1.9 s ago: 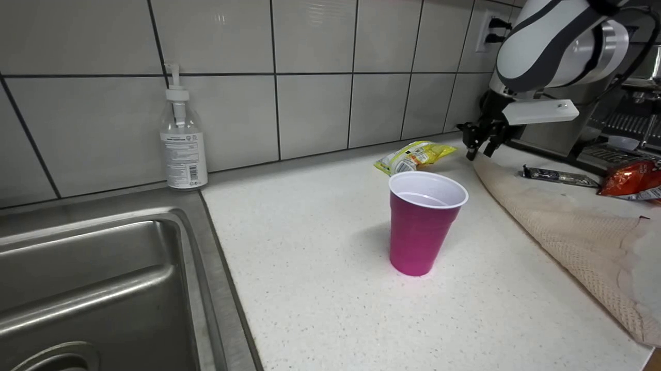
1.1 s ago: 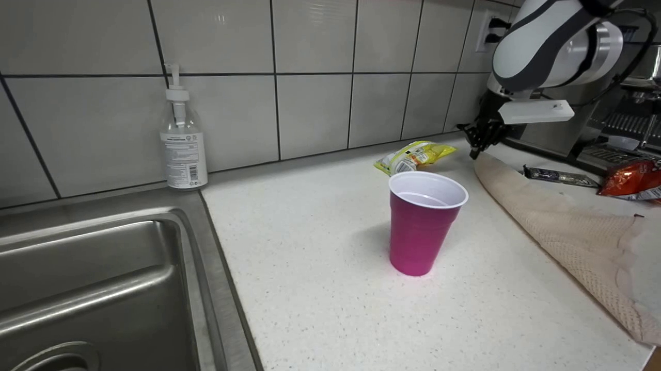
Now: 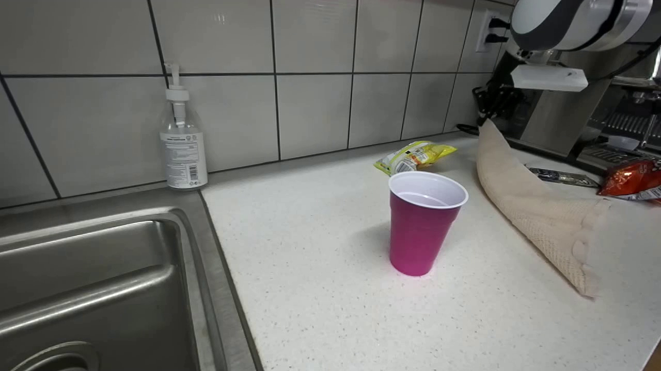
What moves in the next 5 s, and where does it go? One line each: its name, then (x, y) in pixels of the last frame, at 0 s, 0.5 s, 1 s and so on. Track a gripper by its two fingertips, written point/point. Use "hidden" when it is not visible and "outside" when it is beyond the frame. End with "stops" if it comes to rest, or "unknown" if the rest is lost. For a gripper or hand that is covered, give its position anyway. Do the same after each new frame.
gripper: (481, 124)/(480, 124) (482, 116)/(481, 116) (485, 118)/(484, 118) (491, 116)/(490, 116) (503, 115)/(502, 114) (525, 108)/(523, 108) (540, 102)/(538, 102) (556, 100)/(554, 100) (575, 100)/(574, 100) (577, 114)/(576, 114) (565, 129)/(564, 129)

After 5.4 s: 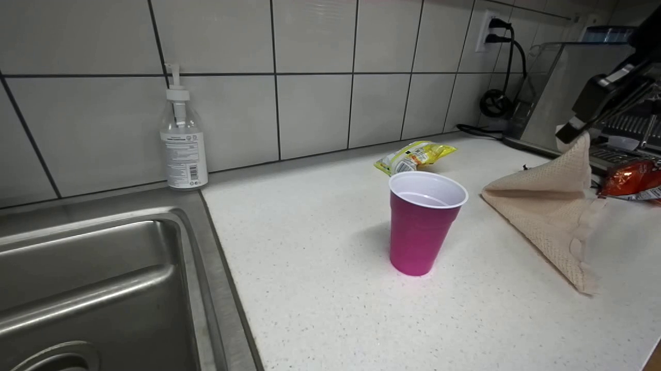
beige cloth towel: (552, 208) (552, 215) (553, 221) (554, 227) stops
gripper: (563, 138)/(562, 139) (569, 160)/(568, 160) (561, 170)/(560, 170) (553, 188)/(552, 189) (553, 202)/(553, 203) (560, 196)/(559, 197) (564, 194)/(563, 194) (571, 185)/(563, 195) (580, 171)/(565, 190) (587, 172)/(572, 190) (614, 162)/(603, 178)

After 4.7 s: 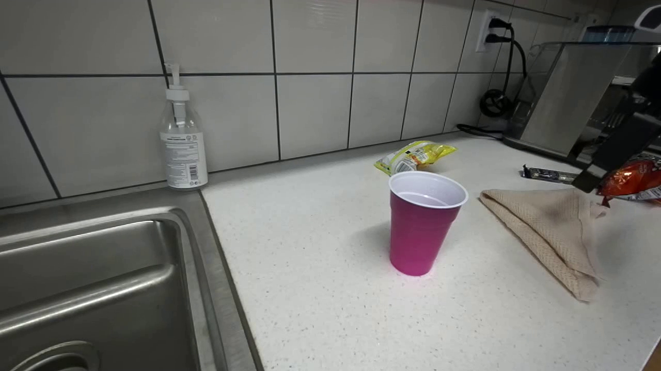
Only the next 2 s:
gripper: (595, 171)/(581, 188) (625, 159)/(618, 175) outside outside outside

